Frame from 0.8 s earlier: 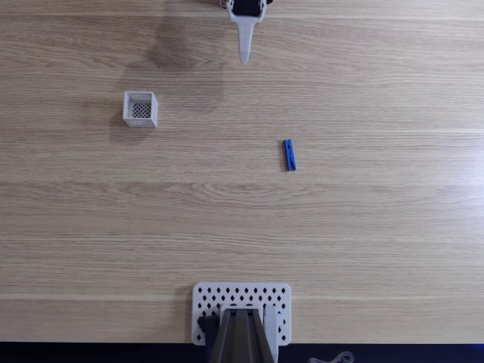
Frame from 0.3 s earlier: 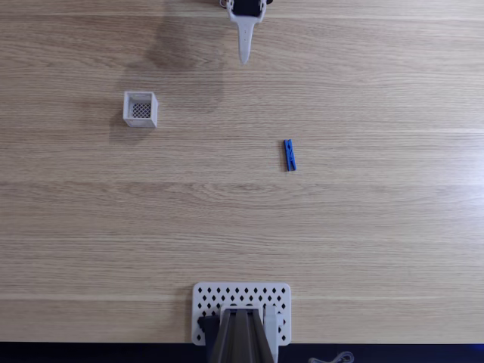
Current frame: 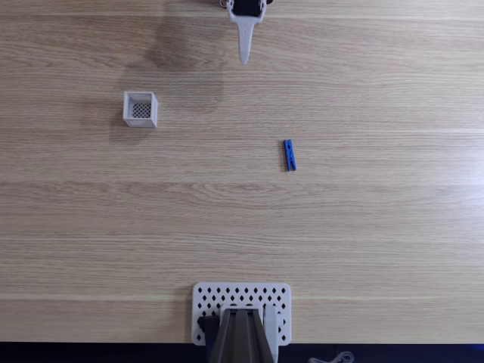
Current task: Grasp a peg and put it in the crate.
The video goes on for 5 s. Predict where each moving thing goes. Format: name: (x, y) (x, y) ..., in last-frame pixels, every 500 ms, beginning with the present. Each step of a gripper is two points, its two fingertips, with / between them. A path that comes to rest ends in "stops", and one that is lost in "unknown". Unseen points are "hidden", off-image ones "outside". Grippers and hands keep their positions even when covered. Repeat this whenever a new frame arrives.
blue clothes peg: (290, 155) (290, 155) (290, 155) (290, 155) (290, 155) (290, 155) (290, 155) (290, 155) (281, 157) (267, 161) (196, 131)
gripper: (244, 64)/(244, 64) (244, 61)/(244, 62) (244, 75)/(244, 75) (254, 104)/(254, 104) (274, 130)/(274, 130) (282, 142)/(297, 139) (283, 150)/(301, 148) (281, 150)/(299, 148) (281, 150)/(296, 148) (270, 155)/(274, 155) (183, 117)/(186, 118)

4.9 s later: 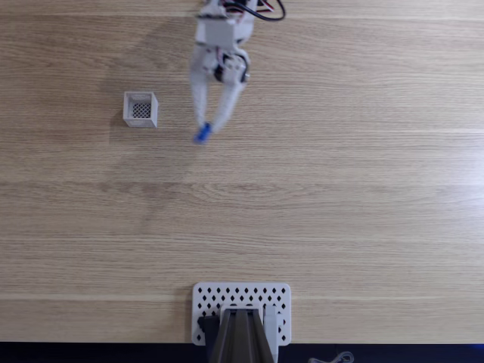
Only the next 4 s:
blue clothes peg: (203, 133) (168, 123) (133, 113) (121, 109) (127, 111) (137, 114) stops
gripper: (200, 124)/(204, 125) (152, 107)/(155, 108) (132, 107)/(135, 109) (131, 106)/(133, 108) (133, 107)/(135, 109) (132, 108)/(141, 114) (137, 108)/(137, 108) (235, 97)/(235, 97) (254, 69)/(254, 69)

